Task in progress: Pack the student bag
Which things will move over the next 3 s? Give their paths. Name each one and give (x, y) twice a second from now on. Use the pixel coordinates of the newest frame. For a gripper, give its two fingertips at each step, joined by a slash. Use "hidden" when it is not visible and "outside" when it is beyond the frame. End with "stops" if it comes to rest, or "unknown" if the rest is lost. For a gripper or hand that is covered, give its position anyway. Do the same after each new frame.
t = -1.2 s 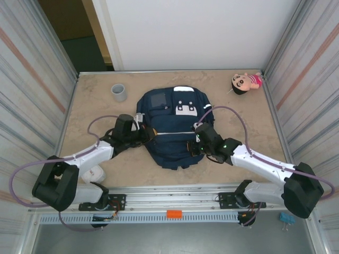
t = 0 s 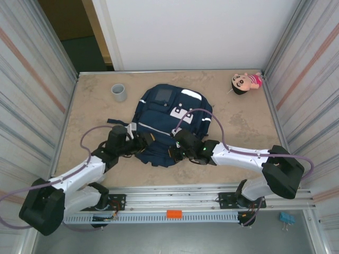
robot's left gripper: (149, 142)/(154, 138) (157, 139)/(158, 139) (155, 134)/(155, 134) (166, 137)/(168, 136) (141, 124)/(156, 122) (101, 125)/(121, 125) (101, 116)/(119, 117)
robot's right gripper: (171, 149)/(172, 149) (173, 148)/(174, 148) (190, 137)/(191, 137) (199, 128)/(200, 128) (219, 106)/(238, 105) (231, 120)/(250, 123) (226, 120)/(243, 122)

